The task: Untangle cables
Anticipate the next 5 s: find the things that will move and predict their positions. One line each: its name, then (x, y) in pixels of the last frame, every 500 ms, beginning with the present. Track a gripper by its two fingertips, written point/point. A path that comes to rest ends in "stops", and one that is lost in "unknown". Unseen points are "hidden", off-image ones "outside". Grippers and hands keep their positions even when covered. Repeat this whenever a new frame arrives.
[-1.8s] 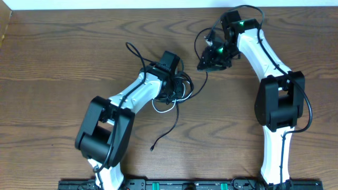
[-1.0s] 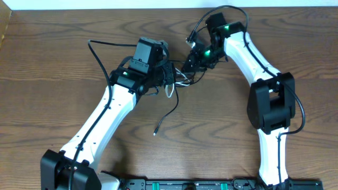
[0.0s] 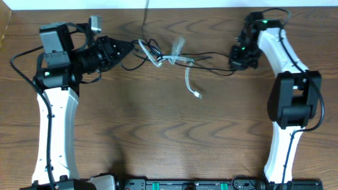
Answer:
white cable: (172, 60) (156, 63) (154, 73) (152, 80) (156, 80) (157, 81) (154, 81) (155, 77) (152, 82) (147, 70) (154, 71)
long black cable: (180, 59) (197, 75) (195, 80) (193, 84) (194, 84) (195, 82) (194, 82) (194, 81) (194, 81) (190, 78) (194, 79)
short black cable: (151, 54) (149, 57) (149, 63) (149, 69) (152, 69) (151, 70) (151, 69) (153, 66) (152, 65) (149, 62) (151, 65)
robot's left gripper: (131, 45)/(132, 45) (121, 49)/(122, 48) (136, 54)/(137, 53) (136, 57)/(137, 56) (140, 59)/(141, 58) (139, 59)/(139, 59) (139, 56)/(139, 55) (140, 54)/(141, 53) (140, 54)/(141, 53) (140, 54)/(141, 53) (138, 58)/(138, 57)
robot's right gripper: (234, 69)/(234, 69) (240, 67)/(240, 67) (202, 52)/(213, 50) (161, 63)/(170, 54) (159, 64)/(160, 63) (207, 32)/(207, 32) (211, 39)/(216, 36) (163, 69)/(169, 62) (154, 79)/(158, 71) (152, 63)/(153, 63) (168, 46)/(168, 46)

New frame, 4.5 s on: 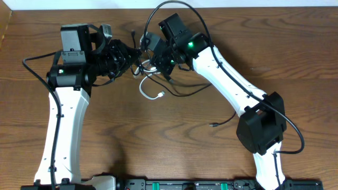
white cable: (147, 70) (154, 71) (155, 75) (153, 79) (156, 78) (164, 76) (173, 72) (181, 67) (180, 66) (164, 76) (154, 81)
long black cable: (190, 78) (194, 79) (195, 80) (193, 81) (194, 80) (197, 80) (195, 83) (193, 85) (192, 86) stops
short black cable: (149, 62) (151, 65) (152, 68) (153, 68) (155, 66) (157, 64) (157, 66) (157, 68) (157, 70) stops
robot's left gripper: (140, 54)/(141, 53) (138, 58)/(138, 57) (136, 64)/(137, 63) (146, 57)/(146, 57) (148, 58)/(148, 57) (148, 58)/(148, 58) (131, 71)/(132, 70) (126, 72)/(127, 72) (127, 73)/(127, 72) (128, 73)/(129, 72) (134, 64)/(135, 64)
robot's right gripper: (152, 63)/(153, 63) (168, 46)/(168, 46) (221, 12)/(221, 12) (192, 37)/(198, 33) (163, 61)/(173, 52) (170, 57)/(170, 57) (212, 49)/(212, 49) (242, 44)/(242, 44) (264, 26)/(264, 26) (218, 36)/(232, 32) (184, 59)/(196, 51)

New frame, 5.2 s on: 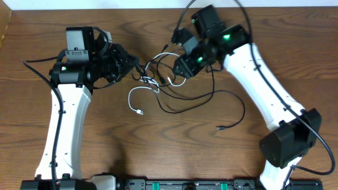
white cable: (154, 81) (152, 80) (151, 80) (155, 79) (178, 85) (180, 88) (180, 91) (180, 91) (180, 91) (181, 91) (183, 87)
long black cable: (193, 88) (193, 87) (193, 87) (195, 84) (206, 84) (209, 90) (209, 96) (209, 96) (209, 96) (208, 96) (205, 89)
short black cable: (156, 71) (155, 70) (155, 69) (158, 70) (167, 78) (179, 81) (180, 93) (180, 93) (180, 93) (180, 93) (179, 81)
robot's left gripper: (138, 60)/(138, 59) (136, 58)/(136, 57) (137, 58)/(137, 57) (132, 65)/(133, 64) (126, 82)/(127, 81) (119, 68)/(141, 65) (151, 73)/(171, 72) (163, 90)/(175, 90) (167, 98)/(174, 96) (170, 99)/(171, 99) (174, 80)/(174, 80)
robot's right gripper: (173, 72)/(183, 64) (155, 86)/(161, 79) (150, 85)/(156, 76) (158, 78)/(158, 78) (175, 66)/(175, 66) (178, 67)/(178, 67) (192, 57)/(192, 57) (211, 51)/(217, 48) (212, 51)/(218, 49) (211, 52)/(218, 49) (193, 61)/(200, 57)

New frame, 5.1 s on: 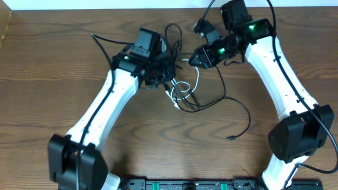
white cable: (184, 86) (184, 85) (185, 87) (191, 82) (204, 76) (210, 69) (201, 75) stops
long black cable: (205, 87) (204, 87) (205, 89) (206, 94) (209, 98) (211, 95) (206, 98) stops
short black cable: (179, 79) (180, 77) (180, 77) (187, 76) (200, 75) (207, 75) (198, 80) stops
robot's left gripper: (174, 74)/(175, 74) (177, 72)/(178, 72) (180, 72)/(181, 71) (183, 74)/(184, 74) (184, 79)/(185, 79) (178, 77)/(179, 77) (177, 67)/(178, 67) (186, 71)/(193, 69) (185, 68)/(192, 66) (184, 69)/(191, 67) (192, 64)/(196, 63)
robot's right gripper: (189, 63)/(196, 58) (180, 67)/(186, 61) (179, 61)/(179, 61) (200, 53)/(200, 53) (236, 59)/(236, 59) (222, 63)/(222, 63) (208, 68)/(208, 68) stops

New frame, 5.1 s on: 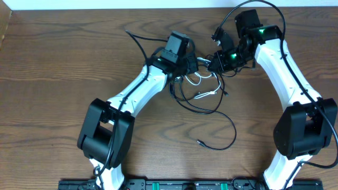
white cable: (203, 77) (199, 73) (193, 72) (189, 66) (186, 49) (180, 40) (184, 53) (194, 81) (193, 80) (193, 80) (205, 68)
long black cable: (204, 100) (203, 99) (191, 100) (191, 100) (181, 89) (185, 95) (184, 99) (178, 100) stops
short black cable: (197, 82) (195, 78) (189, 75) (189, 74) (187, 71) (188, 72) (187, 77) (185, 84) (182, 86) (182, 86) (184, 87)
robot's left gripper: (195, 65)/(196, 64) (186, 61)/(187, 61) (176, 43)/(177, 42) (177, 42)/(178, 42) (165, 11)/(166, 11) outside outside outside (170, 29)/(171, 29) (159, 52)/(161, 52) (169, 64)/(171, 63)
robot's right gripper: (209, 68)/(209, 68) (212, 65)/(212, 65) (209, 70)/(209, 70) (208, 71)/(208, 71) (208, 71)/(208, 71) (210, 76)/(210, 76) (209, 80)/(209, 80) (211, 80)/(212, 80) (213, 58)/(224, 57) (192, 68)/(201, 67) (200, 58)/(200, 58)

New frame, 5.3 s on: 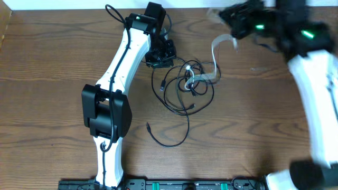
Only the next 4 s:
white cable: (212, 61) (226, 63) (233, 69) (230, 80) (229, 84) (228, 84) (227, 85) (216, 87) (220, 79)
robot's left gripper: (171, 65)/(173, 65) (171, 65)/(173, 65) (171, 65)/(173, 65) (171, 65)/(173, 64) (170, 65)/(171, 64) (154, 65)/(155, 64) stops
robot's right gripper: (220, 14)/(220, 14) (249, 15)/(249, 15) (288, 28)/(288, 28) (331, 42)/outside (259, 56)/(274, 57) (207, 87)/(216, 76) (202, 95)/(205, 90) (202, 76)/(202, 76) (213, 44)/(213, 44)

